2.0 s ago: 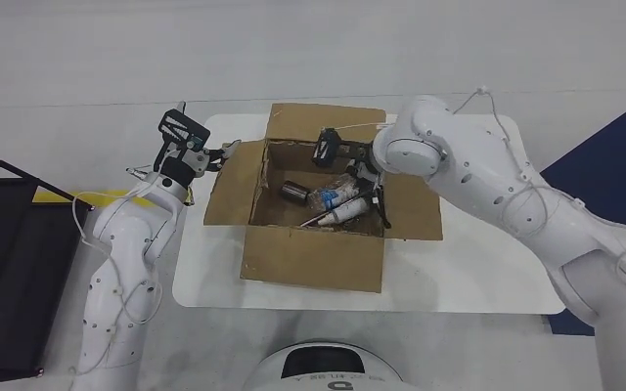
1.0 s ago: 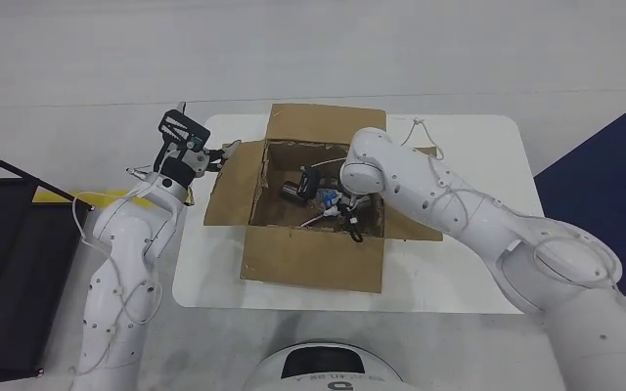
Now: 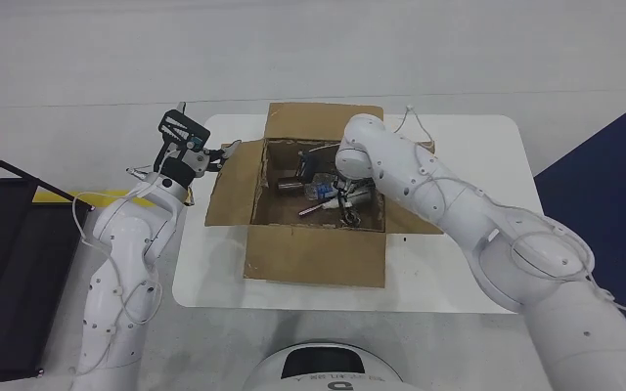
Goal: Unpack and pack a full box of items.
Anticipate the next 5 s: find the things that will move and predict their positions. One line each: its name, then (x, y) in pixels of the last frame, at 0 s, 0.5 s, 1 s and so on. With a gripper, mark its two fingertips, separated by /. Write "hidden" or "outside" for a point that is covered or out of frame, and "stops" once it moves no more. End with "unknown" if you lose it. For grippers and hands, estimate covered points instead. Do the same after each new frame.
small white spray bottle: (347, 200) (347, 202) (347, 203) (347, 203) (347, 200) (347, 197) (345, 199) (345, 198) (345, 198) (343, 190) (345, 165)
right gripper: (340, 209)/(338, 187) (342, 212)/(340, 189) (343, 213)/(340, 191) (343, 212)/(340, 191) (342, 208)/(341, 188) (340, 204)/(342, 185) (338, 206)/(339, 189) (339, 204)/(340, 189) (339, 204)/(342, 189) (336, 195)/(340, 181) (338, 173)/(344, 157)

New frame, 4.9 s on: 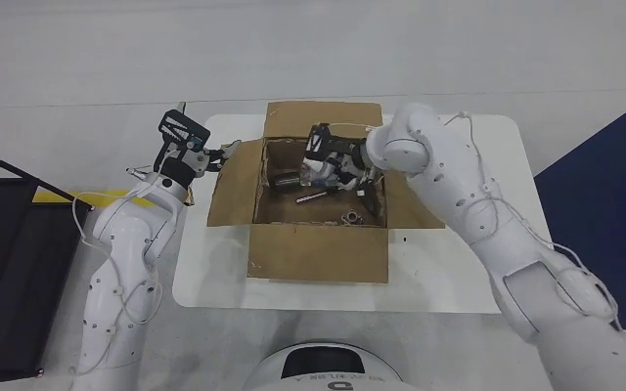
small white spray bottle: (332, 172) (396, 138) (475, 154) (480, 151) (507, 155) (505, 167) (503, 178) (503, 182) (506, 183) (504, 193) hidden
right gripper: (326, 179)/(333, 164) (387, 148)/(389, 130) (468, 157)/(476, 147) (471, 154)/(481, 145) (502, 161)/(513, 152) (499, 171)/(511, 164) (496, 181)/(509, 175) (496, 184)/(510, 178) (486, 183)/(524, 183) (489, 177)/(532, 177) (458, 179)/(493, 163)

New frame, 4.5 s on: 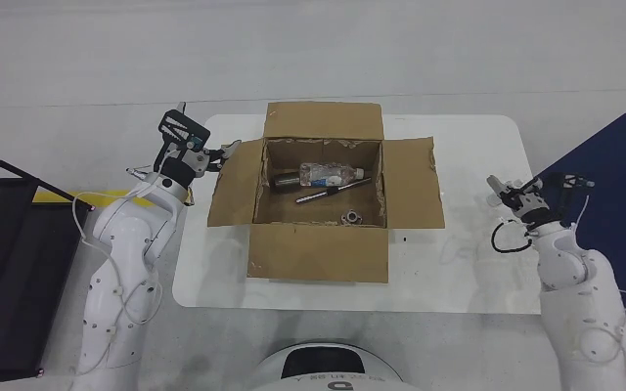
long metal shaft: (334, 191) (334, 191) (334, 191) (334, 191) (334, 191) (334, 191) (334, 189) (334, 187) (334, 196) (348, 198) (352, 197)
left gripper: (183, 102)/(241, 141) (183, 102)/(241, 141) (183, 102)/(241, 141) (183, 102)/(241, 141) (183, 102)/(241, 141) (183, 102)/(241, 141) (177, 119)/(232, 151) (171, 135)/(224, 162) stops
right gripper: (489, 177)/(532, 177) (458, 179)/(493, 163) (427, 182)/(453, 149) (362, 207)/(378, 151) (337, 221)/(345, 168) (321, 200)/(319, 166) (317, 192)/(318, 163) (314, 184)/(318, 159) (320, 187)/(325, 162) (329, 195)/(335, 171) (330, 198)/(338, 176)

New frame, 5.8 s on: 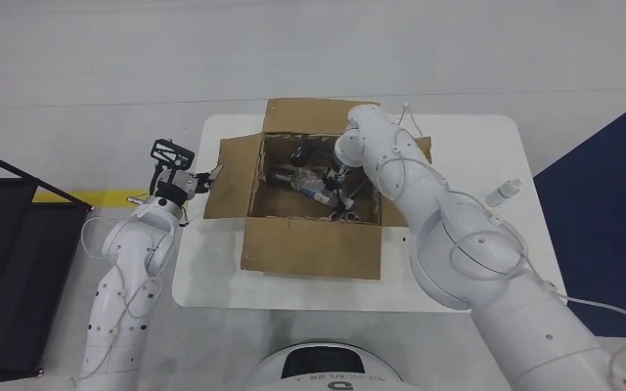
clear water bottle with blue label: (320, 189) (307, 162) (304, 156) (304, 156) (316, 153) (345, 146) (374, 139) (431, 145) (459, 170) (455, 201) (459, 215)
long metal shaft: (347, 198) (332, 194) stops
right gripper: (327, 199)/(335, 181) (318, 167)/(317, 147) (316, 160)/(314, 141) (316, 160)/(314, 141) (327, 158)/(326, 139) (356, 152)/(358, 134) (384, 145)/(389, 130) (440, 150)/(449, 140) (472, 170)/(481, 163) (474, 195)/(480, 186) (461, 181)/(472, 174)

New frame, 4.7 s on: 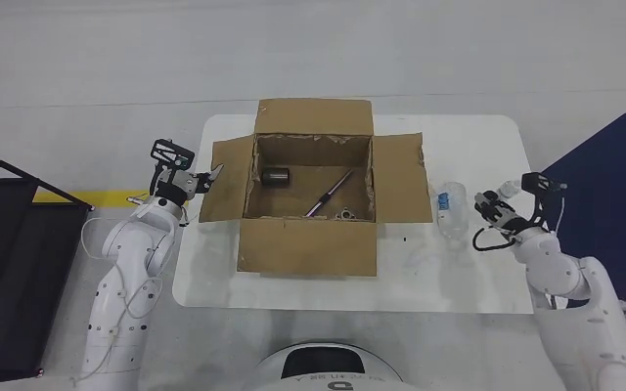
clear water bottle with blue label: (453, 213) (463, 216) (463, 216) (462, 216) (463, 216) (466, 216) (466, 216) (464, 216) (463, 216) hidden hidden
right gripper: (475, 205)/(480, 195) (452, 165)/(467, 160) (406, 158)/(429, 148) (355, 159)/(385, 141) (337, 169)/(370, 147) (328, 184)/(348, 156) (328, 184)/(348, 156) (324, 199)/(338, 170) (327, 204)/(336, 178) (335, 209)/(340, 185) (339, 214)/(342, 191)

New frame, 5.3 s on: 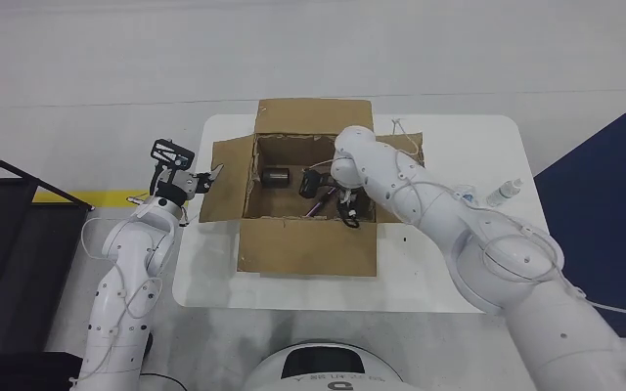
right gripper: (340, 215)/(343, 194) (340, 214)/(344, 197) (340, 212)/(344, 198) (335, 200)/(339, 189) (336, 194)/(340, 183) (343, 195)/(347, 184) (351, 195)/(354, 186) (347, 201)/(350, 191) (340, 207)/(343, 197) (335, 209)/(339, 199) (335, 206)/(338, 195)

